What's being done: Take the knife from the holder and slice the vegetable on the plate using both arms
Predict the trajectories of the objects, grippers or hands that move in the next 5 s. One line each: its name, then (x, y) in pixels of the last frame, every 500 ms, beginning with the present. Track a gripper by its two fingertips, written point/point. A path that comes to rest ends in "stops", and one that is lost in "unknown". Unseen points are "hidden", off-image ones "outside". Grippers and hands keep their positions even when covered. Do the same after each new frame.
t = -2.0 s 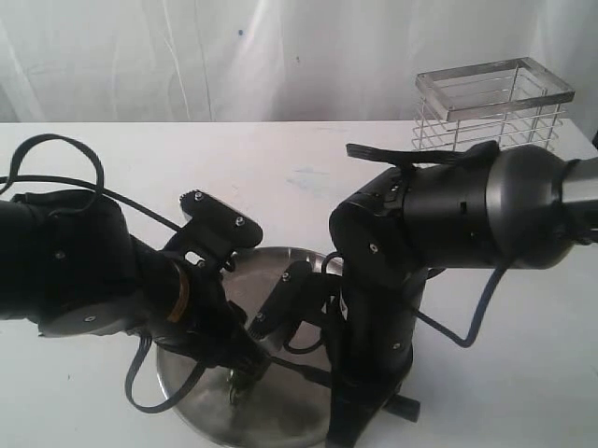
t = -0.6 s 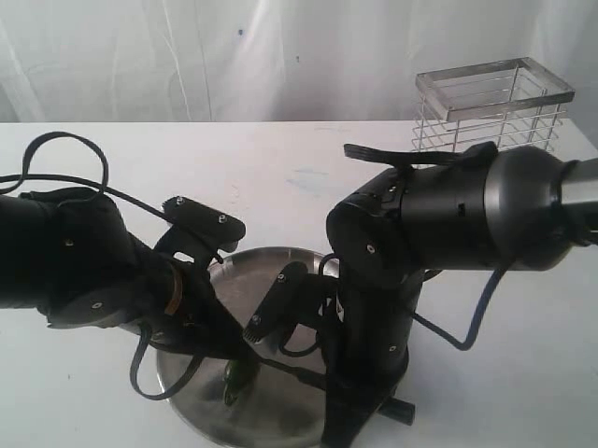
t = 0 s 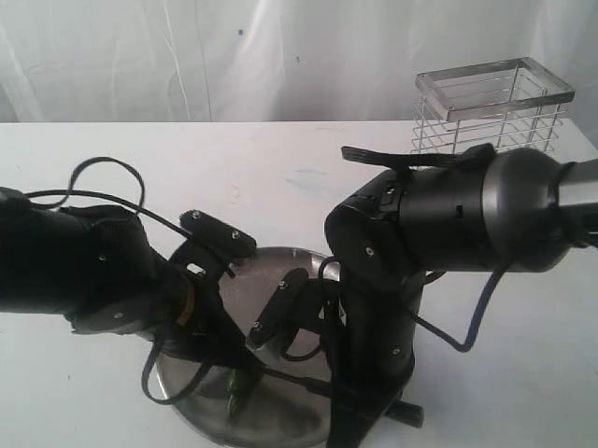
green cucumber: (242, 385) (242, 384) (242, 384) (241, 378) (240, 374) stops
robot's left gripper: (233, 342)/(236, 344) (226, 330)/(230, 331) (237, 357)/(240, 359) (239, 355)/(242, 356) (232, 334)/(236, 336) (198, 328)/(201, 329) (207, 300)/(209, 300) (239, 325)/(241, 325) (254, 354)/(256, 354) (264, 358)/(266, 358) (262, 372)/(264, 373)

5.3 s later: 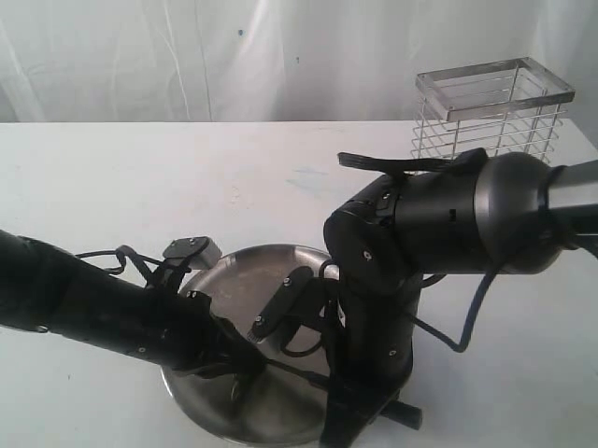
black-handled knife: (324, 383) (342, 381) (338, 377) (320, 366) (320, 366) (320, 366) (320, 366) (320, 366) (319, 366) (318, 367) (307, 362)
green cucumber: (243, 372) (230, 359) (225, 356) (218, 345) (218, 345) (218, 345) (218, 345) (218, 345) (217, 346) (216, 351) (215, 351)
round steel plate: (276, 344) (268, 331) stops
robot's left gripper: (260, 371)/(262, 371) (249, 355)/(251, 355) (251, 353)/(253, 353) (244, 340)/(246, 340) (218, 293)/(220, 293) (233, 330)/(236, 331) (243, 329)/(245, 330) (247, 330)/(249, 330) (254, 344)/(256, 344) (246, 287)/(249, 288) (236, 272)/(239, 273)
robot's right gripper: (357, 425)/(364, 408) (376, 426)/(383, 409) (375, 420)/(381, 403) (360, 408)/(366, 392) (360, 408)/(366, 392) (360, 408)/(366, 392) (360, 408)/(366, 392) (359, 408)/(366, 392) (361, 409)/(368, 392) (357, 407)/(364, 391) (344, 390)/(352, 375)

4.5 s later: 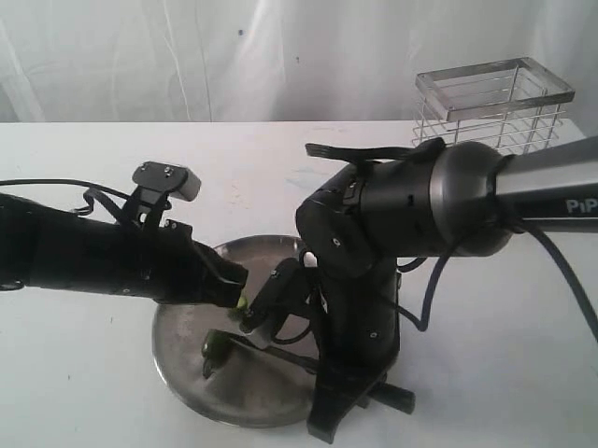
black-handled knife: (318, 367) (307, 362) (296, 357) (285, 357) (278, 363) (278, 357) stops
robot's left gripper: (246, 287)/(249, 288) (236, 272)/(239, 273) (223, 260)/(230, 262) (216, 269)/(224, 270) (216, 269)/(224, 270) (216, 269)/(224, 270) (205, 282)/(213, 284) (200, 290)/(208, 291) (204, 291)/(207, 292) (171, 291)/(174, 291) (178, 317)/(180, 317)
robot's right gripper: (357, 407)/(364, 391) (344, 390)/(352, 375) (329, 386)/(337, 370) (320, 402)/(328, 385) (314, 403)/(322, 387) (316, 399)/(324, 383) stops

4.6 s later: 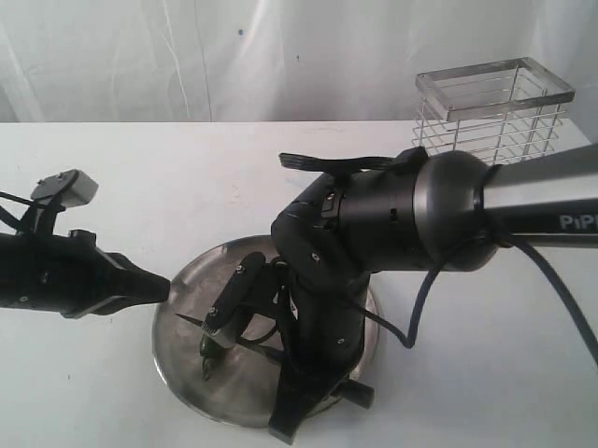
robot's left gripper: (170, 293)/(172, 293) (178, 316)/(181, 316) (180, 306)/(182, 306) (195, 307)/(198, 307) (196, 338)/(199, 337) (201, 295)/(203, 295) (208, 309)/(210, 308) (222, 337)/(225, 337) (234, 339)/(236, 339) (239, 345)/(241, 345) (241, 345)/(243, 345)
robot's right gripper: (315, 398)/(323, 382) (316, 397)/(324, 381) (319, 404)/(326, 387) (319, 403)/(326, 387) (322, 406)/(329, 389) (321, 403)/(328, 387) (321, 403)/(328, 387) (321, 403)/(328, 387) (321, 403)/(328, 387) (321, 404)/(329, 387) (328, 408)/(335, 391)

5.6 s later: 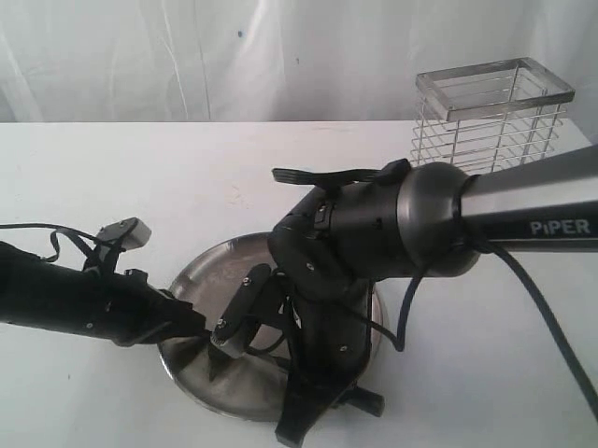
black-handled knife: (290, 365) (293, 368) (320, 380) (319, 368) (321, 362) (324, 369) stops
green cucumber: (220, 354) (221, 358) (242, 371) (243, 369) (244, 368) (245, 368) (246, 368) (249, 365) stops
robot's left gripper: (207, 334)/(209, 333) (217, 315)/(219, 315) (222, 351)/(224, 351) (228, 350)/(239, 350) (236, 381)/(250, 384) (234, 379)/(248, 383) (245, 374)/(259, 375) (232, 362)/(247, 364) (227, 360)/(243, 362) (234, 352)/(255, 355) (231, 359)/(259, 366)
robot's right gripper: (326, 409)/(333, 392) (332, 413)/(340, 396) (359, 426)/(366, 409) (370, 413)/(376, 396) (364, 407)/(370, 389) (369, 413)/(374, 396) stops

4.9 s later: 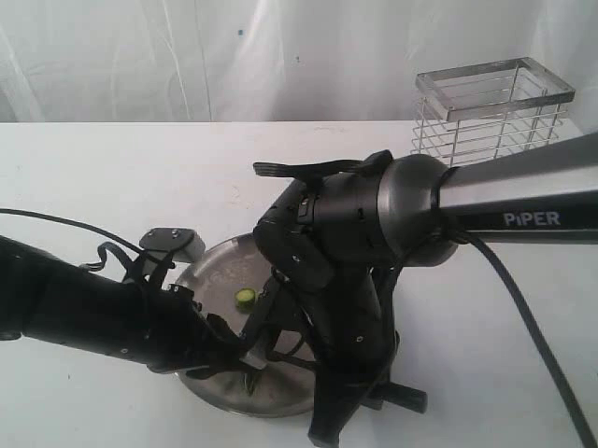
black-handled knife: (327, 369) (324, 366) (330, 364) (335, 362) (339, 360) (340, 360) (341, 361) stops
robot's left gripper: (229, 355)/(257, 360) (225, 371)/(254, 378) (227, 357)/(256, 364) (226, 356)/(255, 363) (226, 355)/(255, 361) (227, 355)/(256, 361) (218, 326)/(247, 335) (211, 329)/(241, 338) (225, 326)/(254, 335) (239, 327)/(264, 336) (233, 310)/(235, 310)
robot's right gripper: (372, 414)/(378, 396) (369, 412)/(374, 394) (376, 411)/(381, 393) (385, 408)/(390, 390) (387, 404)/(391, 387) (388, 404)/(392, 386) (390, 405)/(394, 387) (390, 405)/(394, 387) (391, 407)/(395, 389) stops

